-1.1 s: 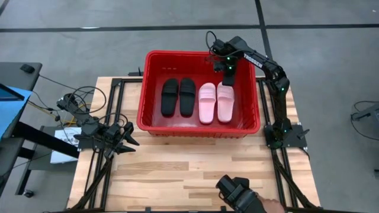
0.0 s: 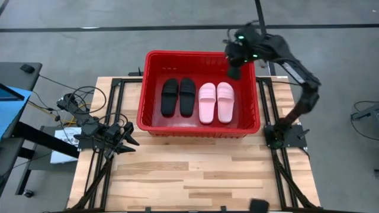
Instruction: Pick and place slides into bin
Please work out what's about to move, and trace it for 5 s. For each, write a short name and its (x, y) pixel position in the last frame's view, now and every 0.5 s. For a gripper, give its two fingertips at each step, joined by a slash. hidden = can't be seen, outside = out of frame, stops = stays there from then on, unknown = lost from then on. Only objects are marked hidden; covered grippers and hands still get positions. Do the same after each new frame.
robot's left gripper: (140, 146)/(136, 151) (139, 145)/(135, 150) (140, 138)/(137, 143) (133, 150)/(128, 156) (133, 150)/(128, 156) (132, 151)/(128, 156) (136, 150)/(132, 155) (140, 150)/(137, 155) stops
robot's right gripper: (226, 63)/(227, 61) (249, 41)/(250, 39) (274, 90)/(272, 86) (271, 142)/(268, 139) (266, 162)/(264, 160) (268, 172)/(266, 170) (264, 173)/(262, 171) (254, 168)/(252, 166) stops

